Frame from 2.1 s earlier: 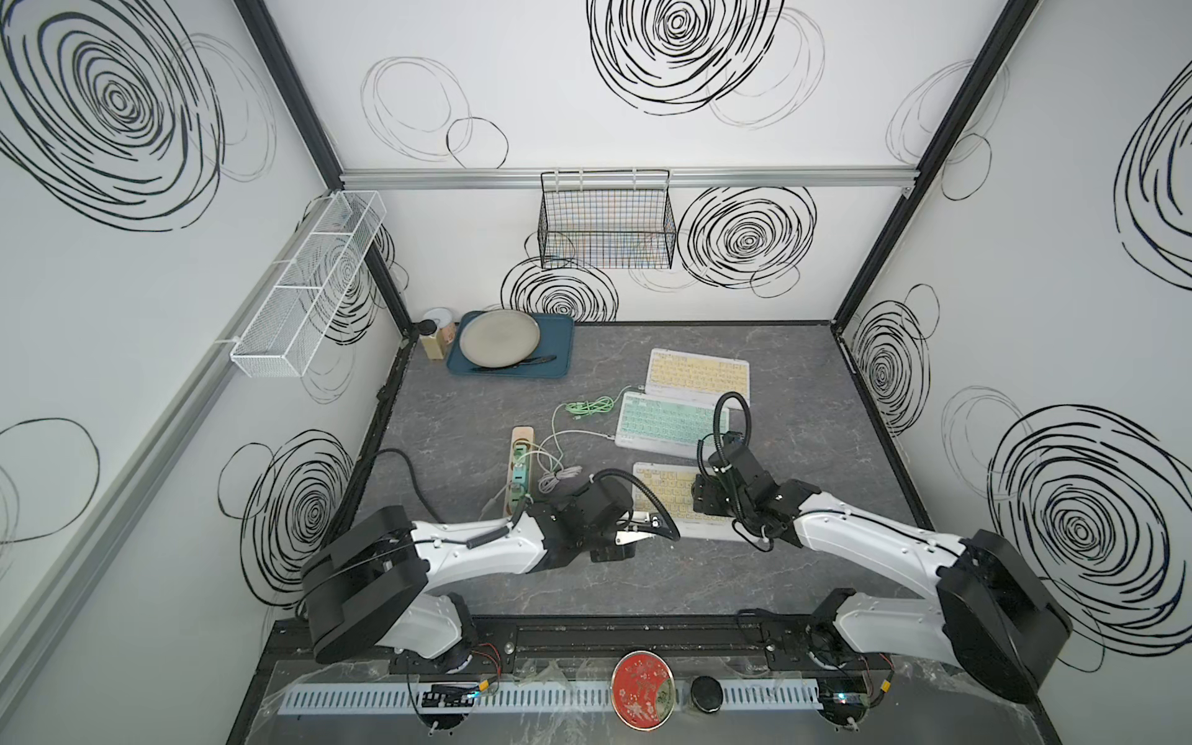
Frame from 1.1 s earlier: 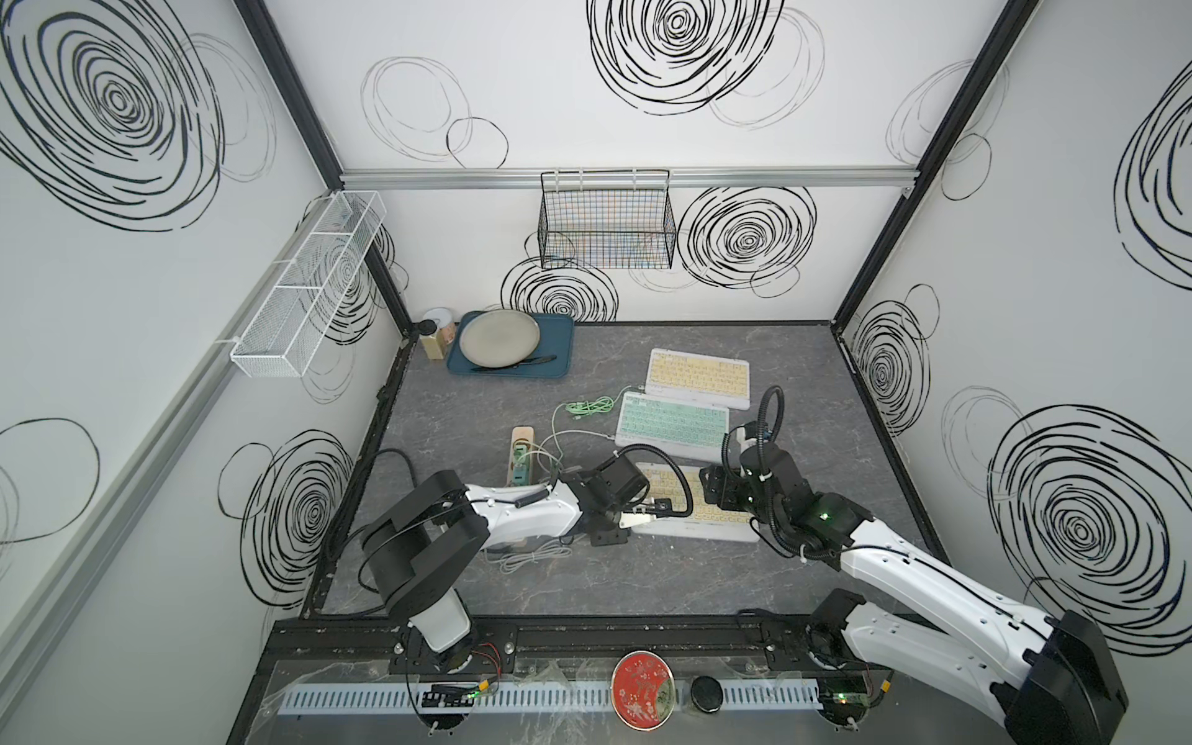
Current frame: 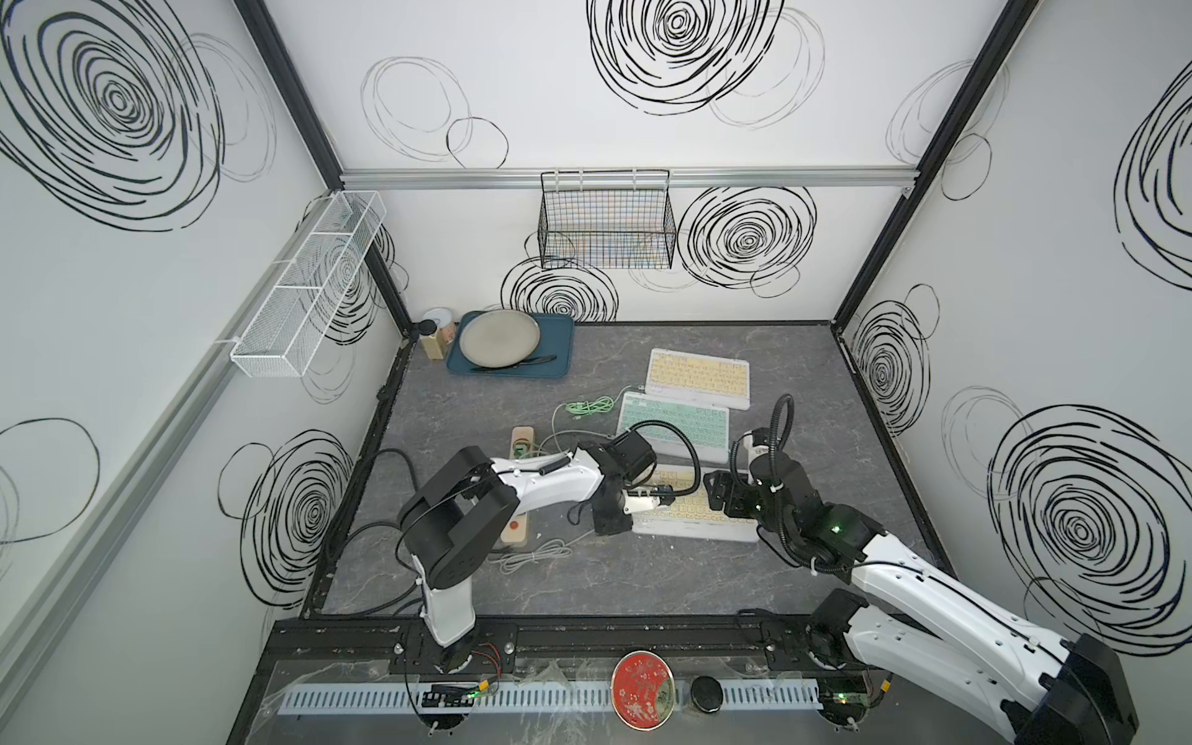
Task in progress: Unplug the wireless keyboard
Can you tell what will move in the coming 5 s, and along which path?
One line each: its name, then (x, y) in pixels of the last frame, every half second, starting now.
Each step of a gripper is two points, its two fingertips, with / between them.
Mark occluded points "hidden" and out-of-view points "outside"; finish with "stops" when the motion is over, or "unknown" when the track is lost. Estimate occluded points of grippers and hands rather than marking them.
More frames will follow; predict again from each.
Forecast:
left gripper: (618, 529)/(618, 512) (620, 523)/(620, 510) (624, 523)/(624, 510) (611, 529)/(611, 513) (616, 525)/(616, 510) (620, 524)/(620, 509) (619, 520)/(618, 507) (616, 517)/(614, 504) (605, 514)/(603, 499) stops
right gripper: (712, 507)/(708, 475) (713, 510)/(706, 475) (680, 510)/(721, 490) (675, 511)/(719, 488) (685, 507)/(727, 485) (687, 508)/(728, 484) (683, 515)/(724, 488) (673, 523)/(716, 491) (647, 526)/(692, 488) (653, 516)/(681, 494) (653, 517)/(675, 495)

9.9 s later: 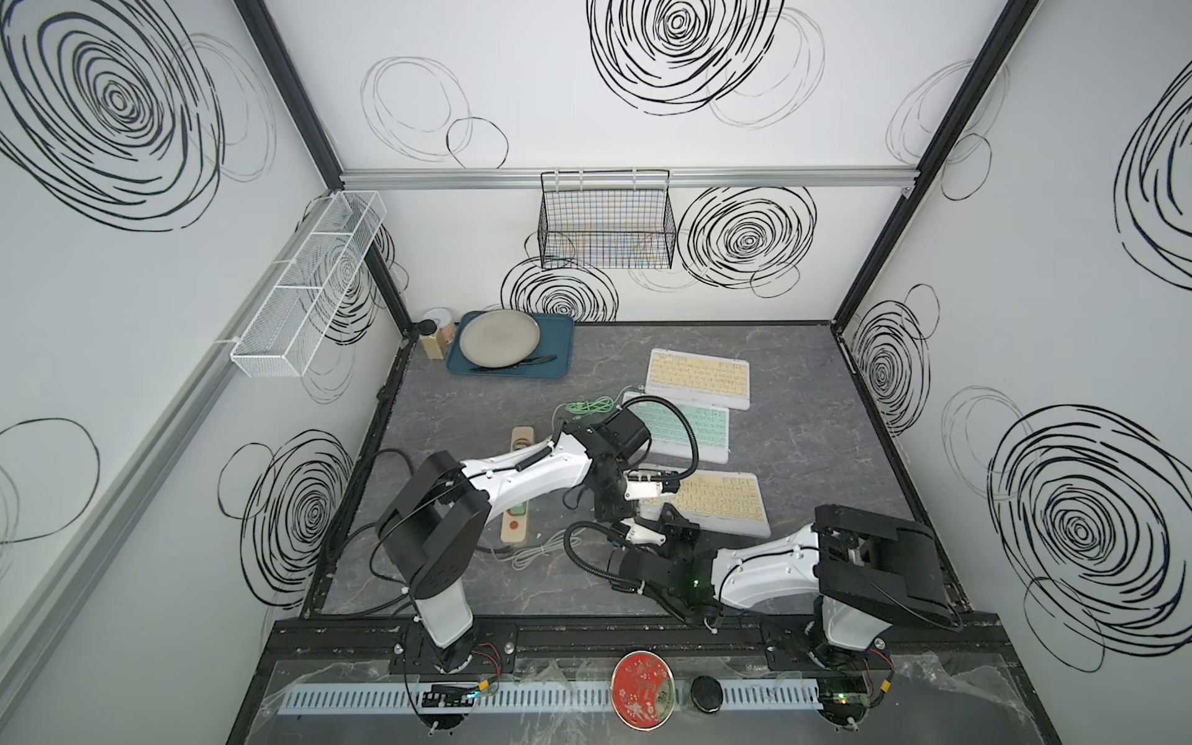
left gripper: (617, 518)/(615, 507) (611, 518)/(609, 508) (606, 518)/(605, 508) (603, 517)/(601, 508) (597, 515)/(595, 506) (593, 515)/(591, 505) (597, 511)/(600, 496) (603, 497)/(620, 469) (527, 459)/(513, 417) (493, 453)/(463, 416) (481, 462)/(450, 428)
right gripper: (650, 521)/(667, 505) (648, 521)/(665, 505) (647, 521)/(664, 505) (649, 521)/(666, 504) (658, 516)/(677, 499) (665, 514)/(686, 497) (664, 519)/(685, 501) (667, 516)/(687, 495) (667, 507)/(701, 483) (673, 486)/(723, 464) (670, 460)/(717, 446)

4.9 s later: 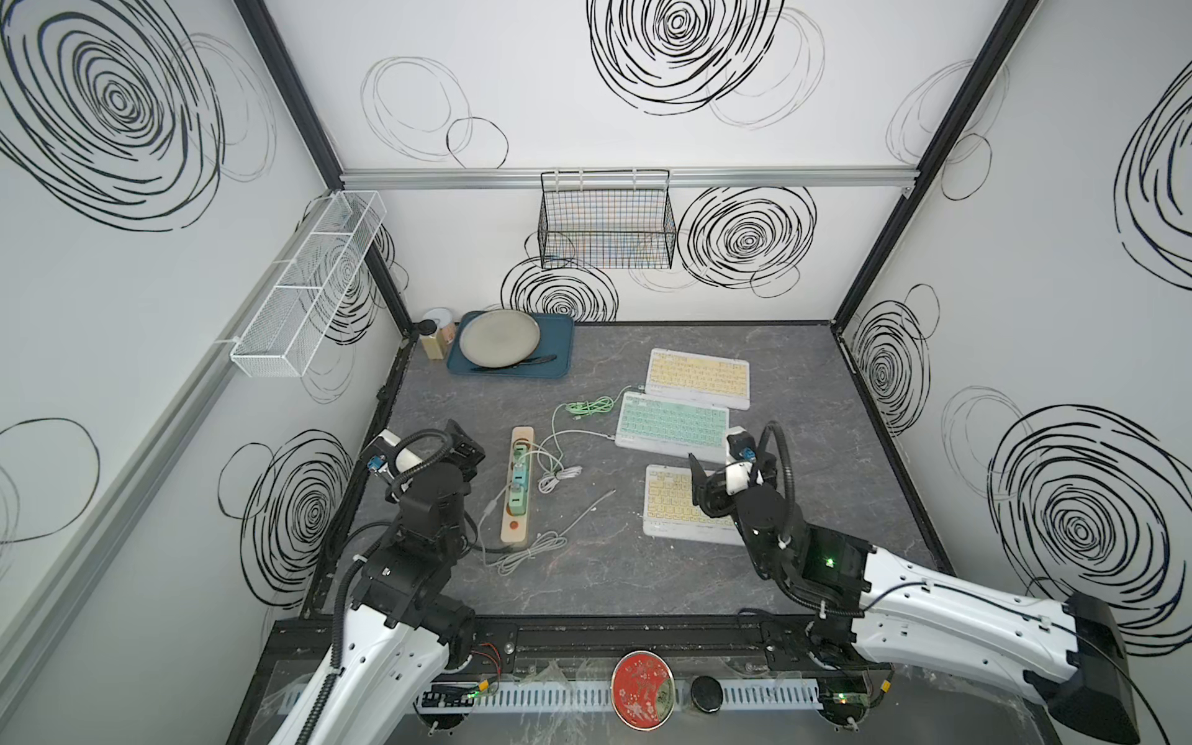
beige power strip: (518, 484) (518, 484) (518, 484) (518, 484) (518, 484) (518, 484) (526, 478) (533, 469) (542, 467) stops
left gripper: (482, 456)/(451, 421) (477, 487)/(448, 458) (478, 496)/(453, 470) (480, 494)/(456, 467) (486, 490)/(462, 462) (484, 490)/(460, 464) (487, 490)/(463, 462) (501, 490)/(482, 462) (518, 494)/(505, 469) (508, 485)/(494, 458) (538, 438)/(525, 417)
right gripper: (691, 458)/(739, 443) (585, 466)/(628, 458) (542, 464)/(589, 458) (542, 406)/(600, 404) (527, 475)/(577, 477) (510, 482)/(555, 484) (520, 477)/(563, 482) (529, 467)/(570, 473) (541, 465)/(583, 472) stops

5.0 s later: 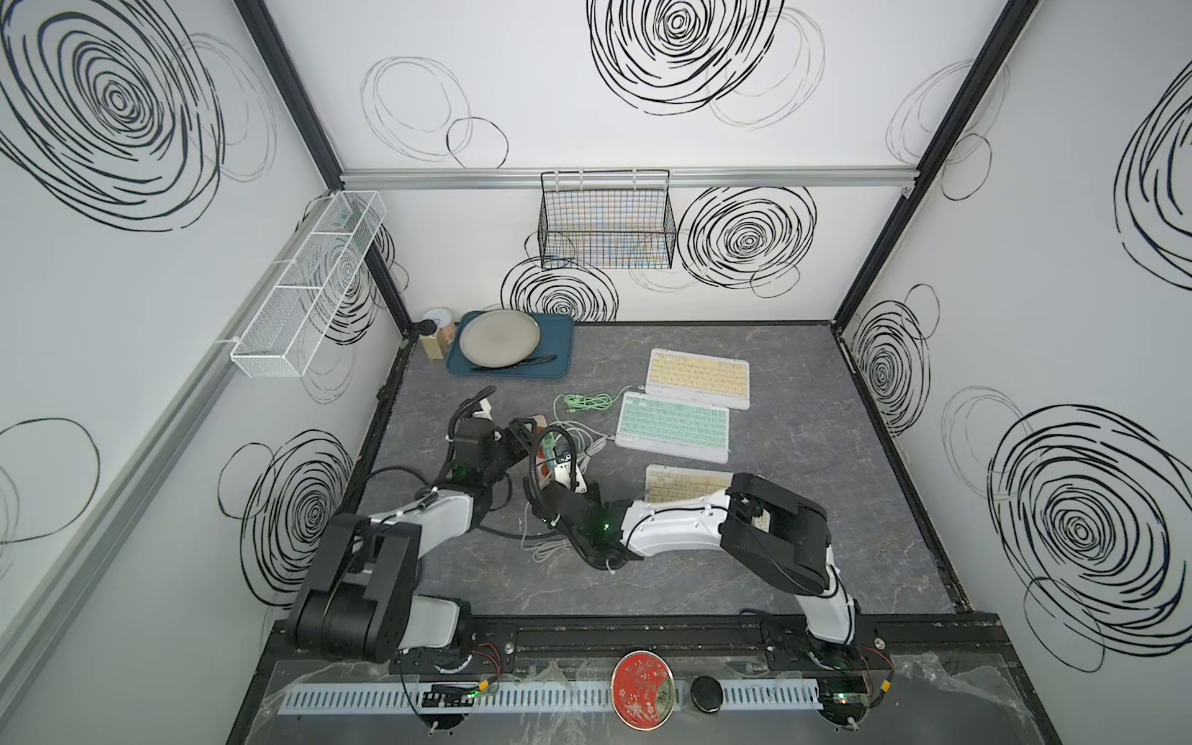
right gripper: (548, 469)/(590, 475) (548, 467)/(590, 475) (542, 469)/(587, 477) (536, 475)/(583, 481) (546, 466)/(590, 473) (520, 475)/(566, 479) (523, 467)/(568, 471) (529, 463)/(574, 468) (525, 464)/(572, 469) (516, 471)/(561, 475) (533, 458)/(572, 464)

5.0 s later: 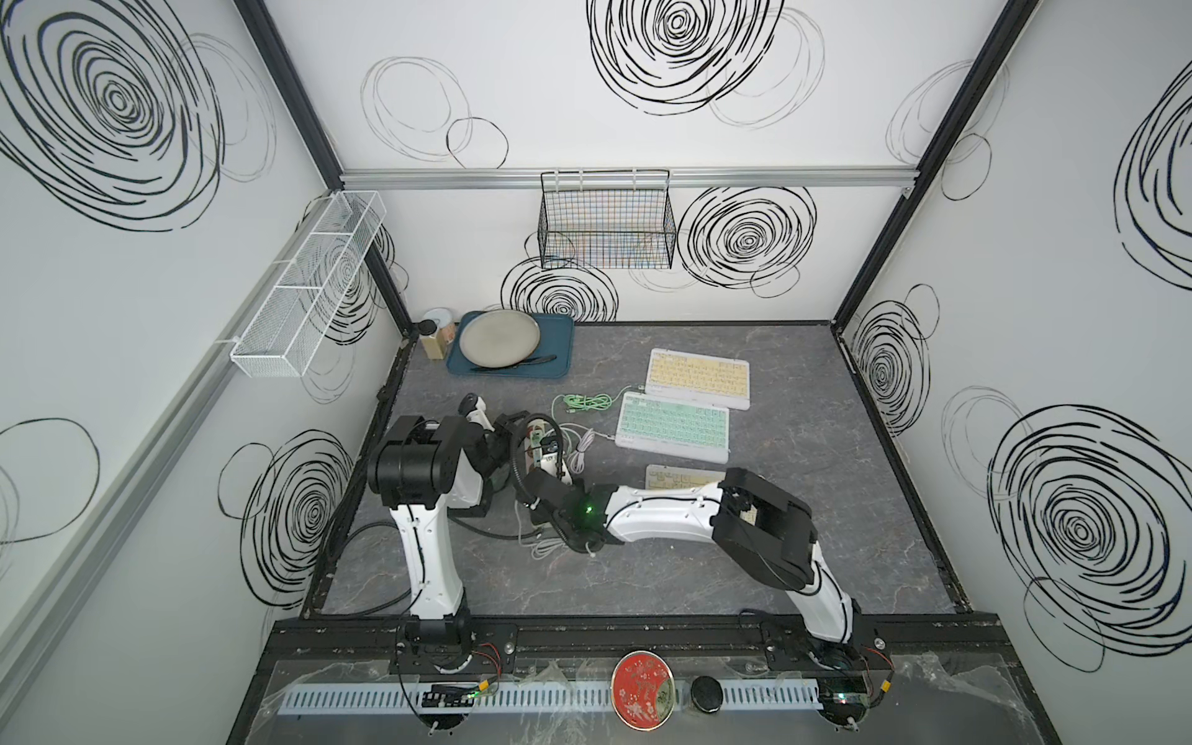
right gripper: (533, 458)/(572, 464) (530, 459)/(565, 463) (517, 475)/(550, 476) (513, 472)/(546, 474) (507, 475)/(540, 475) (527, 462)/(561, 466) (509, 486)/(542, 484) (511, 478)/(544, 478) (520, 470)/(554, 473) (532, 466)/(565, 469) (529, 466)/(564, 469)

